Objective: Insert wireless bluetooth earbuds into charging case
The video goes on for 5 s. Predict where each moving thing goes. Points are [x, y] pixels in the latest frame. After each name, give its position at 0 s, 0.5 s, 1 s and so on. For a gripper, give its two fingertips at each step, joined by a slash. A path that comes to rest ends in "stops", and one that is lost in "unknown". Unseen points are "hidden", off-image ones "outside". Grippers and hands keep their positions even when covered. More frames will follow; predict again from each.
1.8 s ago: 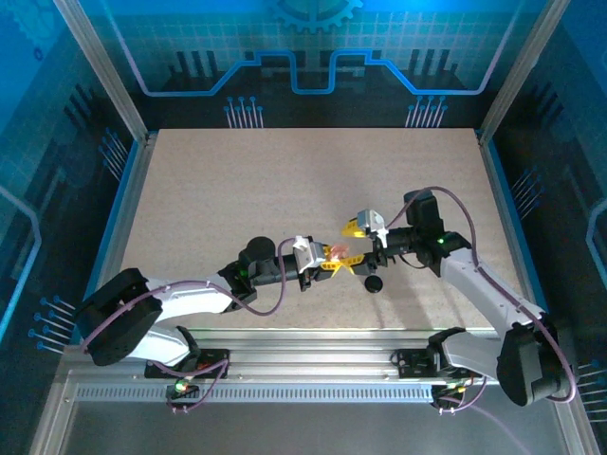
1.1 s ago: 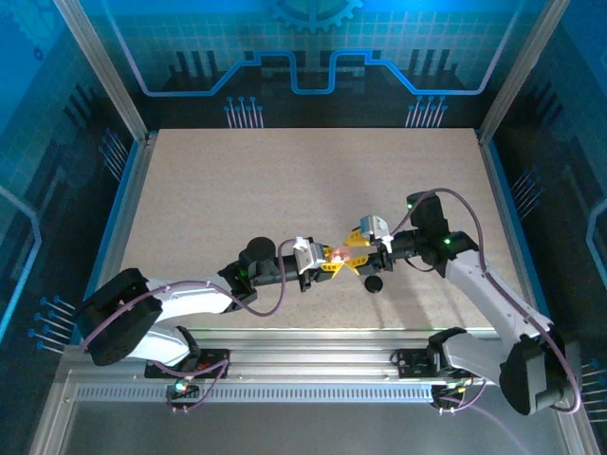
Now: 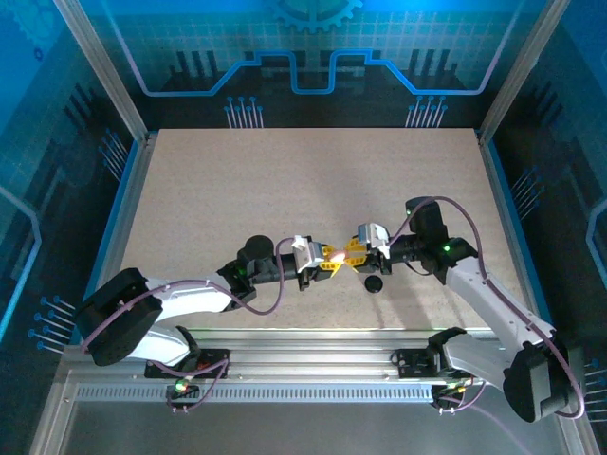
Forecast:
pink round earbud case: [338, 256] [337, 250] [344, 235] [359, 221] [372, 219] [378, 219] [383, 218] [387, 216] stops
robot's left gripper: [339, 257]/[341, 263] [335, 242]/[340, 257] [324, 224]/[338, 245] [321, 213]/[339, 231] [318, 213]/[337, 229] [318, 212]/[337, 228] [318, 211]/[338, 227] [318, 212]/[337, 228] [322, 216]/[340, 232] [300, 221]/[322, 232] [288, 224]/[311, 233]
robot's right gripper: [346, 260]/[346, 250] [347, 251]/[347, 247] [353, 230]/[354, 227] [370, 218]/[371, 216] [379, 218]/[380, 217] [388, 217]/[389, 216] [391, 217]/[392, 217] [390, 216]/[397, 214] [397, 201]/[411, 199] [383, 251]/[402, 258] [370, 282]/[391, 290]

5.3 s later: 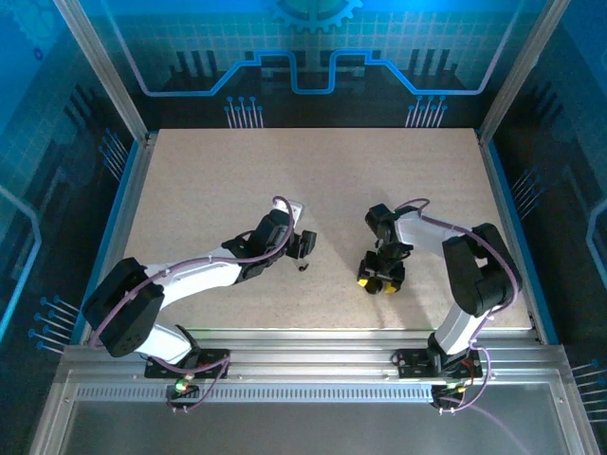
black round charging case: [374, 285] [376, 288] [365, 263] [352, 255] [341, 250] [340, 249] [339, 247] [336, 249] [333, 254] [331, 260] [330, 264]
robot's left gripper: [286, 225]/[309, 234] [285, 227]/[308, 236] [314, 251]/[326, 266] [331, 250]/[340, 269] [333, 246]/[341, 262] [334, 244]/[341, 255] [336, 248]/[338, 252] [333, 249]/[334, 254] [329, 255]/[329, 260] [327, 258]/[328, 263] [326, 258]/[327, 270]
robot's right gripper: [367, 284]/[386, 291] [370, 285]/[385, 289] [360, 253]/[372, 259] [350, 241]/[359, 248] [338, 243]/[347, 249] [336, 242]/[346, 248] [339, 239]/[356, 245] [350, 264]/[366, 249] [344, 275]/[351, 252] [338, 266]/[337, 251] [338, 261]/[337, 258]

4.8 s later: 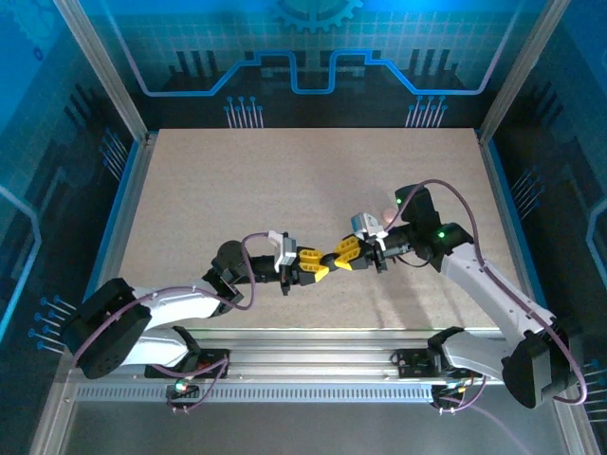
black round charging case: [330, 263] [329, 266] [326, 269] [324, 270] [324, 269] [324, 268] [324, 265] [323, 263] [292, 239] [264, 231] [253, 230]
robot's left gripper: [327, 261]/[328, 266] [322, 257]/[325, 275] [323, 262]/[324, 279] [325, 265]/[326, 281] [326, 268]/[326, 281] [326, 272]/[326, 278] [326, 272]/[326, 278] [325, 270]/[325, 276] [293, 245]/[296, 249] [266, 236]/[270, 240] [255, 236]/[259, 239]
robot's right gripper: [337, 259]/[336, 256] [337, 263]/[337, 260] [331, 268]/[330, 265] [331, 265]/[330, 262] [330, 266]/[329, 263] [330, 266]/[330, 262] [332, 254]/[334, 240] [339, 244]/[343, 228] [339, 250]/[345, 235] [320, 257]/[317, 244] [309, 267]/[303, 258]

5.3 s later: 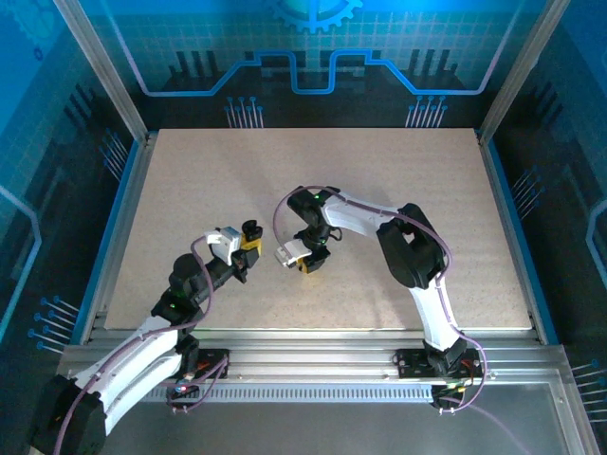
black round charging case: [251, 231] [252, 232] [256, 234] [274, 233] [320, 228] [325, 225] [325, 223] stops
black wireless earbud: [303, 267] [303, 267] [302, 266] [313, 255] [338, 230] [333, 218] [326, 214] [323, 215] [325, 218] stops
robot's left gripper: [254, 237]/[258, 240] [254, 237]/[258, 240] [258, 241]/[262, 244] [278, 240]/[282, 244] [320, 235]/[323, 239] [329, 231]/[332, 235] [329, 228]/[332, 232] [328, 225]/[331, 230] stops
robot's right gripper: [307, 271]/[302, 264] [306, 270]/[302, 265] [305, 270]/[303, 267] [319, 253]/[319, 251] [340, 232]/[342, 230] [337, 218]/[339, 217] [331, 213]/[333, 211] [329, 212]/[331, 211] [329, 218]/[332, 216] [330, 219]/[336, 215] [328, 222]/[339, 214]

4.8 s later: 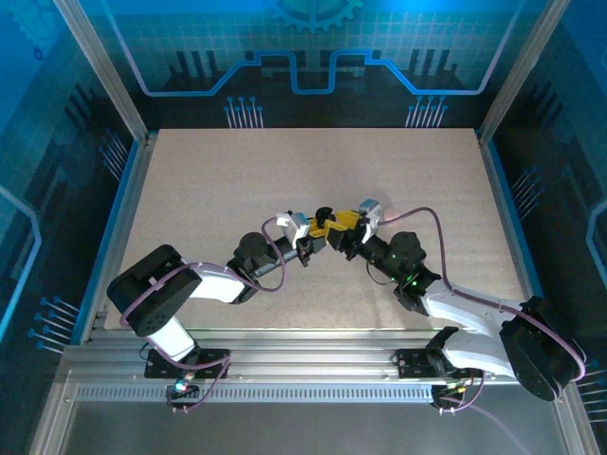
black round charging case: [324, 218] [324, 220] [323, 222] [322, 223] [322, 224] [321, 225] [321, 225] [319, 228] [316, 232] stops
robot's left gripper: [327, 223]/[331, 228] [327, 223]/[330, 227] [324, 226]/[327, 230] [323, 229]/[326, 233] [323, 229]/[326, 233] [322, 229]/[325, 234] [322, 229]/[325, 233] [321, 232]/[323, 237] [317, 237]/[320, 242] stops
robot's right gripper: [329, 221]/[338, 214] [331, 224]/[344, 214] [342, 219]/[355, 212] [334, 222]/[344, 224] [327, 222]/[335, 226] [322, 220]/[329, 223] [319, 217]/[325, 220] [344, 214]/[354, 216] [381, 246]/[394, 244] [388, 254]/[399, 251] [387, 257]/[398, 253]

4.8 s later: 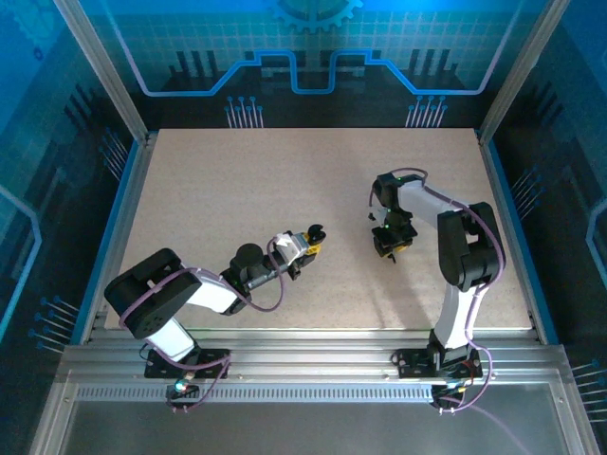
robot's right gripper: [387, 255]/[398, 251] [388, 258]/[397, 254] [390, 258]/[396, 256] [391, 249]/[397, 248] [361, 224]/[367, 223] [337, 226]/[342, 225] [331, 217]/[335, 216] [326, 222]/[331, 221] [325, 227]/[331, 225] [322, 227]/[334, 223] [329, 224]/[341, 221]

